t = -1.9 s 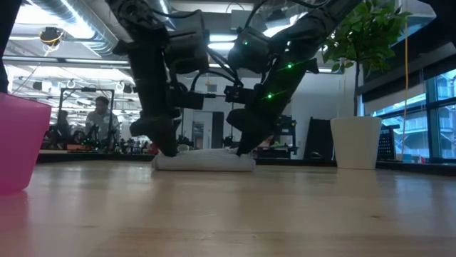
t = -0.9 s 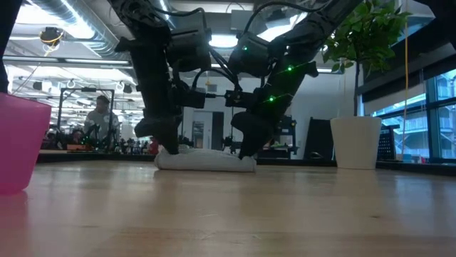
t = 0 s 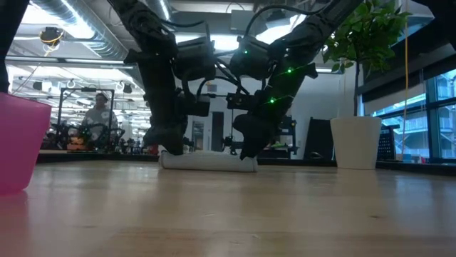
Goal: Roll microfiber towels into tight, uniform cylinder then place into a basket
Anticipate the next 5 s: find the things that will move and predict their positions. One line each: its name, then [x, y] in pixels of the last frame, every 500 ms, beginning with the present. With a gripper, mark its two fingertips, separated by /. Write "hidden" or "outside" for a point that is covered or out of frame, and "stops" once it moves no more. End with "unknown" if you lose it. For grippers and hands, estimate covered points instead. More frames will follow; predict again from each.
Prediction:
robot's left gripper: [180, 161]/[180, 161] [178, 160]/[178, 160] [178, 162]/[178, 162] [177, 165]/[177, 165] [158, 174]/[158, 174] [145, 177]/[145, 177] [147, 178]/[147, 178] [150, 178]/[150, 178] [156, 175]/[153, 177] [166, 156]/[153, 161] [189, 119]/[175, 119]
robot's right gripper: [243, 163]/[247, 161] [275, 157]/[279, 154] [315, 144]/[318, 138] [322, 97]/[326, 94] [326, 85]/[326, 85] [322, 59]/[313, 68] stops

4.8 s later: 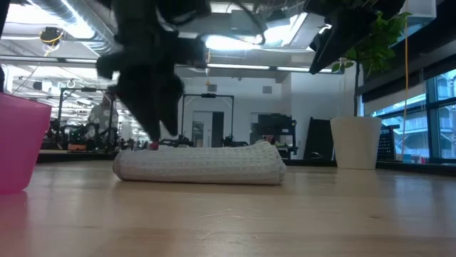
white rolled towel: [200, 165] [200, 165] [200, 165] [201, 165] [205, 163] [158, 119] [99, 65] [39, 10] [7, 2] hidden hidden
robot's left gripper: [174, 138]/[157, 142] [203, 131]/[192, 133] [201, 174]/[188, 188] [207, 176]/[194, 191] [207, 178]/[201, 187] [200, 181]/[198, 183] [151, 108]/[149, 107] outside outside outside outside
robot's right gripper: [321, 59]/[313, 68] [321, 59]/[313, 68] [320, 59]/[312, 67] [320, 58]/[311, 67] [320, 58]/[311, 67] [319, 58]/[311, 67] [316, 55]/[308, 65] [277, 8]/[270, 21] outside outside outside

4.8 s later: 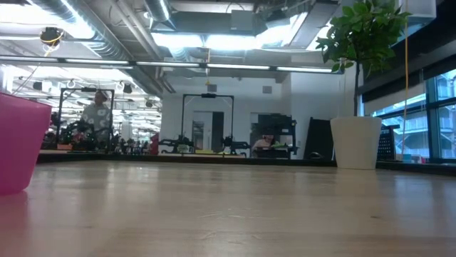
robot's left gripper: outside outside outside outside outside [89, 19]/[85, 16] outside outside outside [97, 21]/[97, 21] [97, 38]/[97, 37]
robot's right gripper: outside outside outside outside outside outside outside outside outside outside [401, 23]/[400, 23]

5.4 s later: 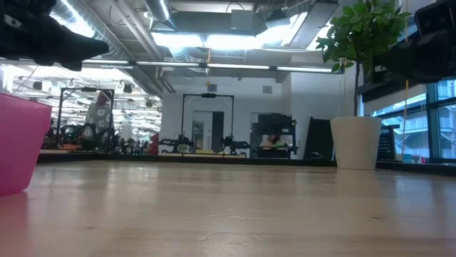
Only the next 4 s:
robot's right gripper: [382, 49]/[382, 49] [385, 69]/[385, 69] stops

